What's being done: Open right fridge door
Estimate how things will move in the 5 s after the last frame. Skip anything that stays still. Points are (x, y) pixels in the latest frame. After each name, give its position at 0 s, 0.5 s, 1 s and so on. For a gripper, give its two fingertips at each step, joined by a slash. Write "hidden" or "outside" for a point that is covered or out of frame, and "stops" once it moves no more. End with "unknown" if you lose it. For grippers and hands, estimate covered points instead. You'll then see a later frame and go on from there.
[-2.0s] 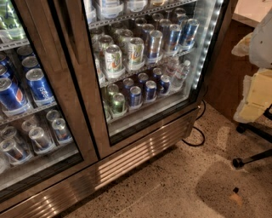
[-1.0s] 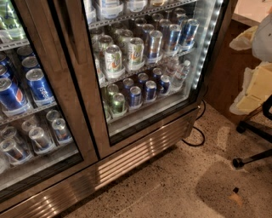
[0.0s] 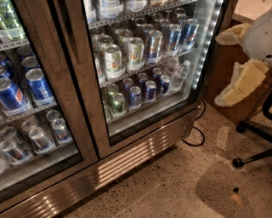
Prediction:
robot gripper: (216, 39)/(215, 101) (199, 29)/(201, 93) (183, 20)/(186, 84) (165, 14)/(172, 77) (148, 14)/(159, 75) (135, 19)/(146, 74) (122, 24)/(133, 73) (110, 37)/(120, 65) (105, 40)/(114, 63) (104, 31)/(114, 54) (99, 25)/(108, 43)

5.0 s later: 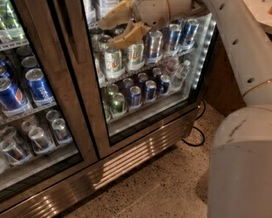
robot gripper: (99, 25)/(108, 43) (98, 24)/(110, 45) (97, 21)/(115, 52) (99, 19)/(122, 58) (100, 16)/(129, 64) (103, 14)/(132, 71) (109, 10)/(140, 90) (115, 33)/(144, 116) (121, 37)/(146, 119) (127, 41)/(147, 122) (133, 41)/(148, 120)

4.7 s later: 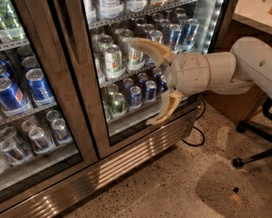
robot gripper: (129, 42)/(147, 123) (134, 40)/(148, 118) (133, 36)/(146, 109) (130, 29)/(143, 96) (124, 26)/(137, 87) (113, 27)/(127, 82) (94, 33)/(113, 82) (92, 34)/(112, 83) (88, 34)/(109, 81) (85, 35)/(107, 80) (86, 36)/(108, 80)

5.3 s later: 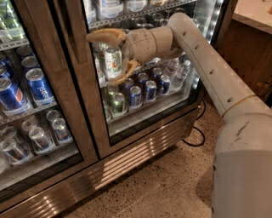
robot gripper: (87, 37)/(109, 83) (85, 38)/(108, 81) (83, 34)/(105, 77) (82, 31)/(103, 74) (82, 30)/(106, 75) (76, 20)/(100, 66) (66, 15)/(92, 62) (66, 16)/(93, 64) (65, 14)/(96, 67) (66, 18)/(94, 67) (67, 21)/(93, 68)

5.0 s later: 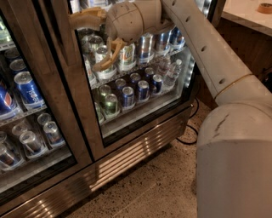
robot gripper: (67, 21)/(93, 68) (69, 24)/(99, 73) (70, 24)/(108, 79) (69, 23)/(108, 80) (68, 21)/(106, 80) (68, 22)/(105, 81) (67, 21)/(103, 80) stops

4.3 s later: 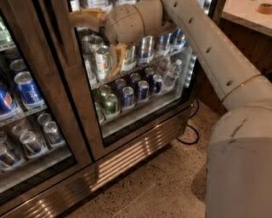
robot gripper: (67, 19)/(105, 80) (66, 17)/(104, 79) (65, 16)/(103, 79) (64, 15)/(103, 78) (64, 14)/(102, 78) (63, 13)/(102, 77) (62, 13)/(101, 76) (64, 14)/(103, 79) (62, 16)/(95, 72) (60, 18)/(83, 61) (57, 20)/(71, 50)

